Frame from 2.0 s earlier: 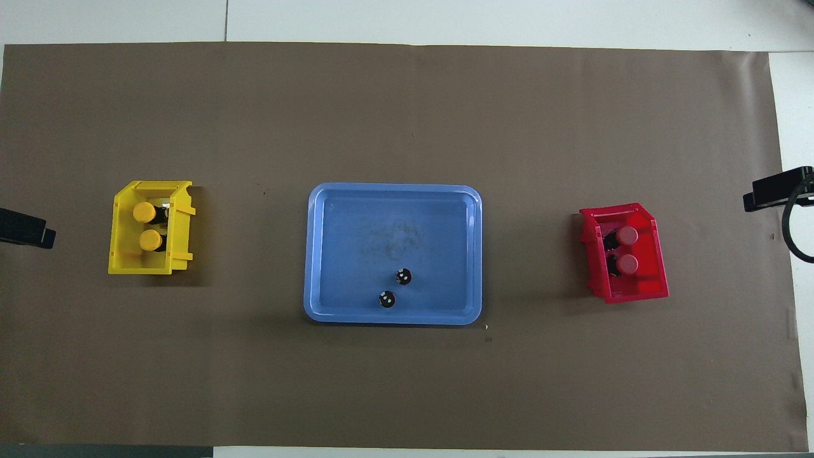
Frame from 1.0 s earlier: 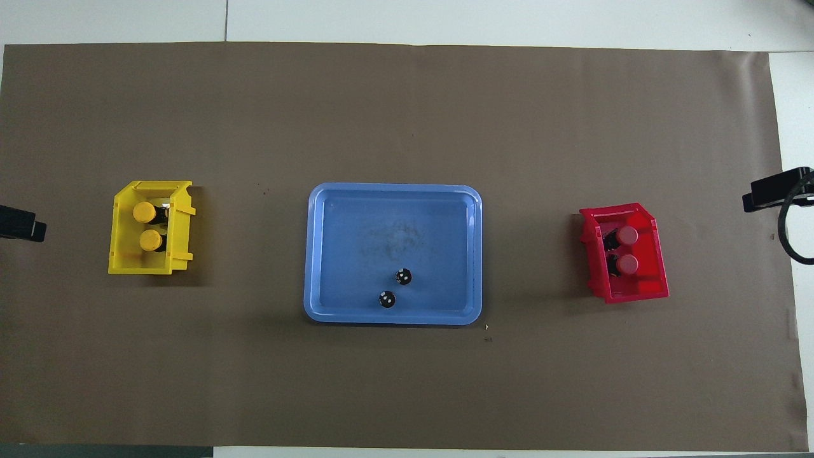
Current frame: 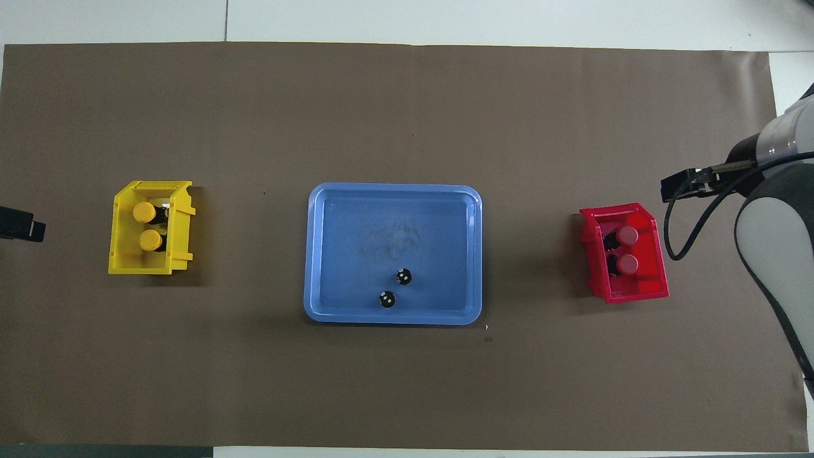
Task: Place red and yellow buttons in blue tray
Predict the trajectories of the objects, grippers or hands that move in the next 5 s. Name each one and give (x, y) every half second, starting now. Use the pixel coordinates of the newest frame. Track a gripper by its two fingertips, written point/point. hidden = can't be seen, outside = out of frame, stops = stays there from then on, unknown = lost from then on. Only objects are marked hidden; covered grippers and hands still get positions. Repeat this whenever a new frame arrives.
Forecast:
red button: (623, 237) (623, 237) (623, 237) (623, 237) (623, 237) (623, 237) (623, 237) (623, 237) (628, 219) (560, 185) hidden
robot's left gripper: (34, 231)/outside (35, 232)/outside (21, 238)/outside (14, 238)/outside (28, 236)/outside (30, 239)/outside (30, 238)/outside (34, 234)/outside (72, 213)/(9, 211) (155, 194)/(114, 191) (149, 192)/(115, 189)
robot's right gripper: (720, 188)/(666, 194) (665, 206)/(625, 210) (648, 214)/(613, 217) (642, 219)/(611, 222) (640, 225)/(609, 229) (639, 227)/(608, 231) (637, 230)/(608, 233) (634, 232)/(611, 235) (648, 212)/(627, 216) (608, 169)/(583, 172) (456, 194)/(433, 193)

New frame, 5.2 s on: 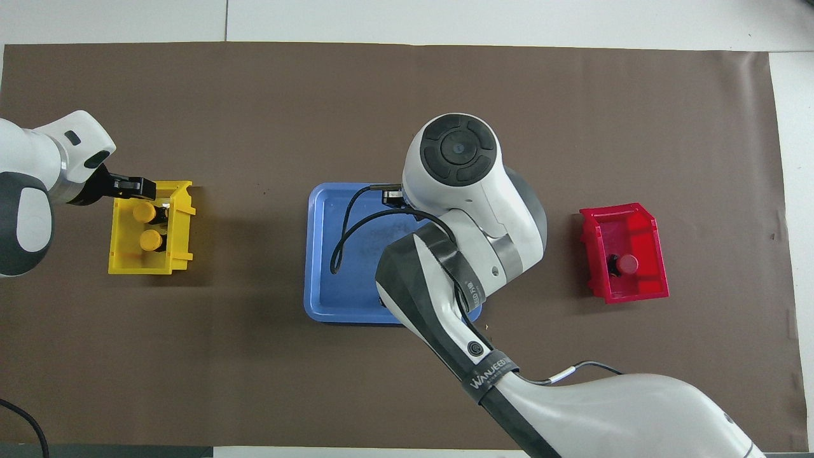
yellow button: (150, 212) (150, 212) (150, 212) (150, 212) (138, 208) (147, 187) (241, 194) (349, 206) (370, 213) (370, 218) (370, 221)
robot's left gripper: (149, 192)/(115, 190) (147, 202)/(116, 200) (151, 206)/(121, 205) (158, 207)/(131, 206) (150, 203)/(129, 203) (127, 171)/(101, 174) (292, 176)/(269, 182) (364, 193)/(343, 199) (376, 209)/(356, 214) (379, 211)/(351, 219) (375, 201)/(339, 212)
robot's right gripper: (437, 205)/(414, 204) (419, 218)/(398, 218) (422, 223)/(397, 223) (466, 194)/(416, 190) (639, 213)/(584, 216) (670, 235)/(626, 240) (658, 245)/(620, 250) (650, 252)/(613, 257) (647, 259)/(611, 264) (642, 261)/(614, 265) (642, 252)/(621, 256)

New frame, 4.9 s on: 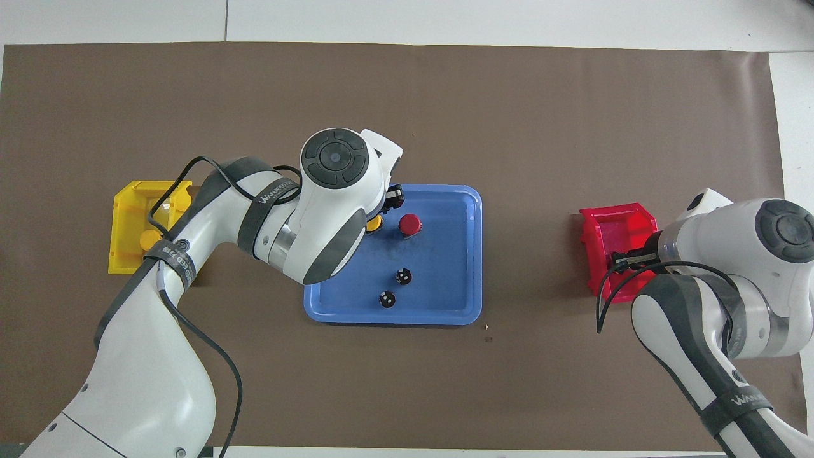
red button: (623, 265) hidden hidden hidden hidden hidden (452, 214) stops
robot's left gripper: (379, 207)/(346, 217) (274, 169)/(220, 177) (144, 177)/(91, 176) (134, 207)/(95, 207) (138, 214)/(107, 215) (150, 224)/(121, 224) (150, 230)/(127, 230) (151, 234)/(127, 234) stops
robot's right gripper: (639, 258)/(618, 262) (662, 227)/(638, 232) (559, 193)/(535, 196) (475, 204)/(453, 207) (466, 212)/(445, 215) (471, 212)/(442, 215) (580, 164)/(523, 162) (766, 185)/(693, 180) outside/(775, 194) stops

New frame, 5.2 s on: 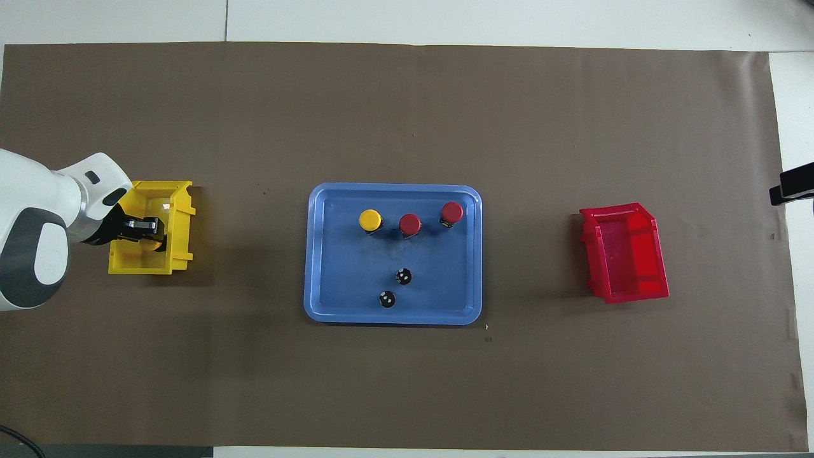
yellow button: (154, 240) (154, 240) (154, 240) (154, 240) (154, 240) (167, 239) (218, 234) (269, 229) (318, 230) (331, 229) (334, 228)
robot's left gripper: (157, 234)/(134, 234) (159, 234)/(136, 234) (158, 235)/(135, 235) (161, 234)/(131, 234) (161, 235)/(132, 235) (159, 234)/(138, 235) (120, 215)/(96, 216) (251, 211)/(228, 216) (324, 220)/(303, 226) (339, 220)/(319, 226) (348, 212)/(309, 223)

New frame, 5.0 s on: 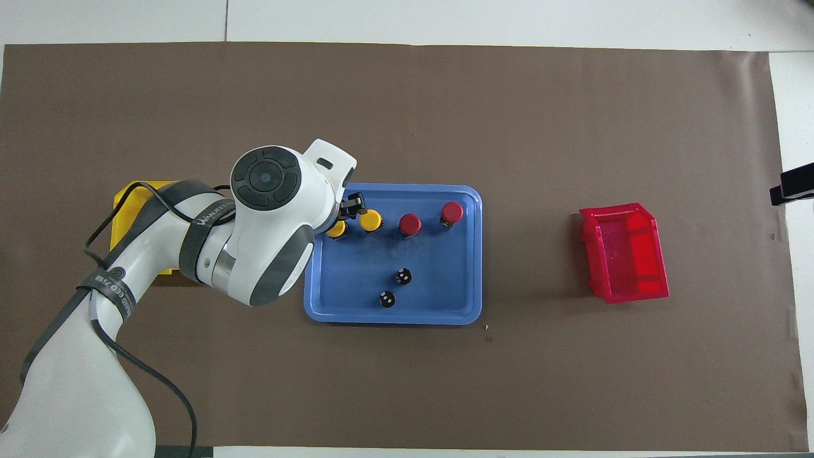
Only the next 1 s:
robot's left gripper: (348, 213)/(310, 224) (302, 191)/(249, 202) (105, 198)/(37, 200)

